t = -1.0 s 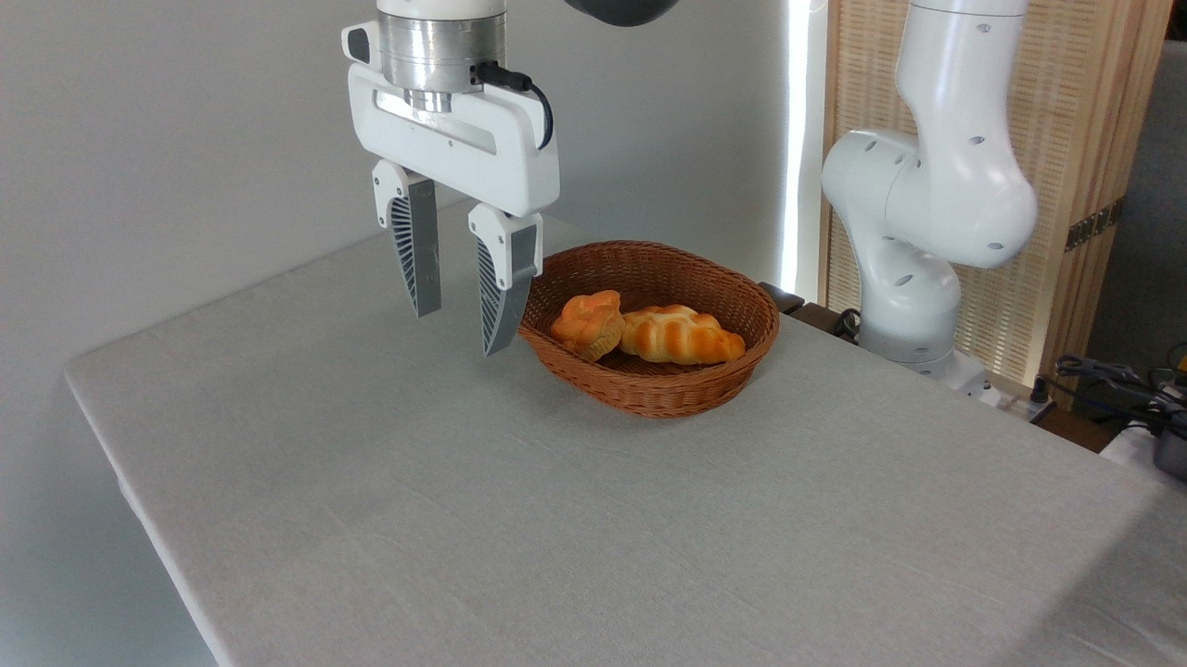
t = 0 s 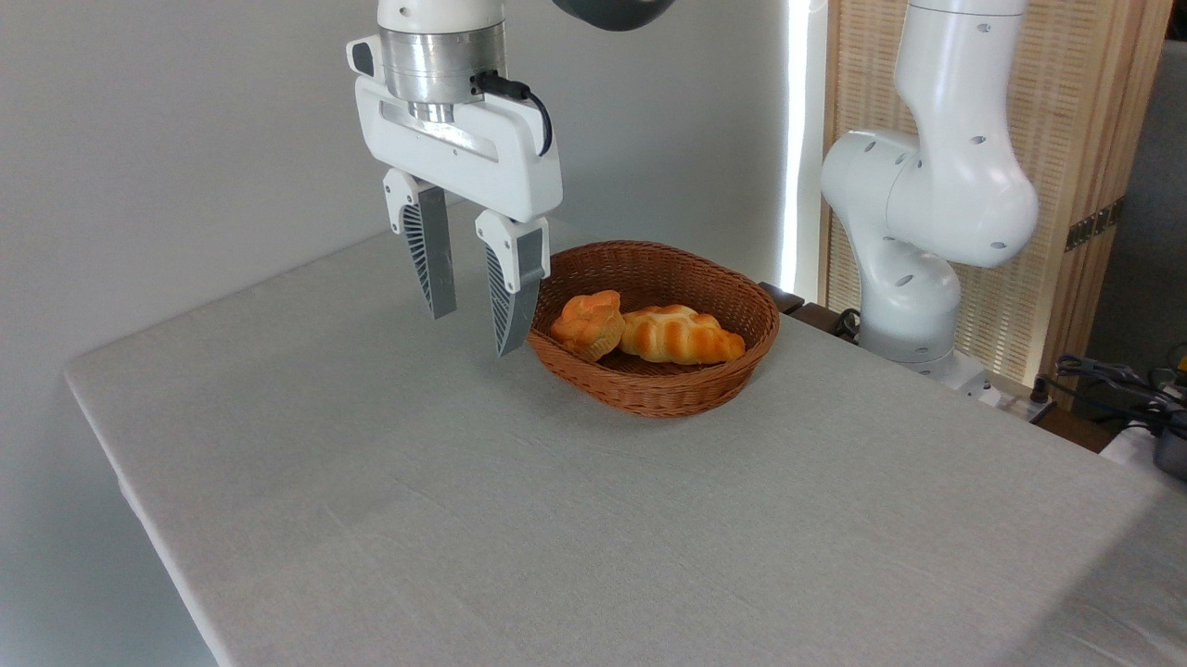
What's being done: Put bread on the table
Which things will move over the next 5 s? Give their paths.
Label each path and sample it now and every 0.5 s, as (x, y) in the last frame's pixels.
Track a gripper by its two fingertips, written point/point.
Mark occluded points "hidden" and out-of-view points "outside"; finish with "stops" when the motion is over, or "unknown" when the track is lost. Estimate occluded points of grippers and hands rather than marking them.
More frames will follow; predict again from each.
round orange bread bun: (588, 324) (588, 324) (588, 324) (588, 324) (589, 325) (589, 326) (588, 326) (564, 298) (483, 341) (441, 382) (430, 404)
robot gripper: (441, 317)/(506, 354) (492, 309)/(542, 343) (543, 301)/(578, 332) (593, 293)/(614, 321) (590, 302)/(611, 331) (587, 311)/(608, 342) (587, 319)/(601, 341) (566, 289)/(577, 306) (483, 332)/(496, 350) (440, 373)/(456, 394) (423, 374)/(449, 411)

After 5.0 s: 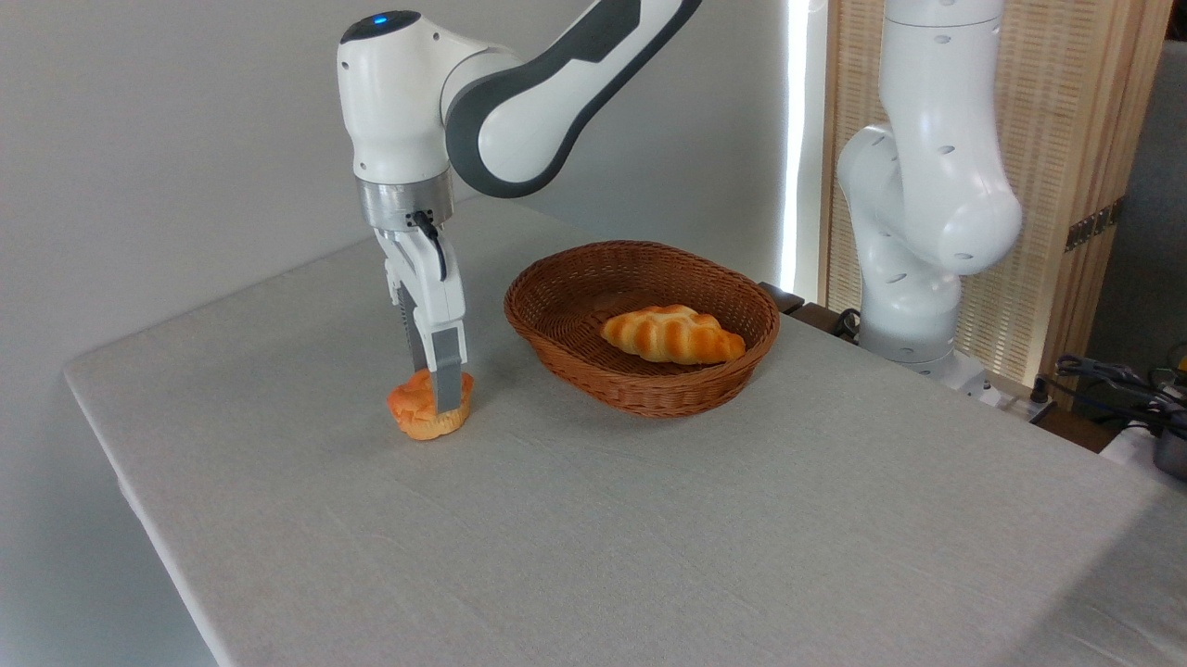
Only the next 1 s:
robot gripper: (423, 374)/(449, 411) (419, 339)/(462, 378) (425, 328)/(488, 369)

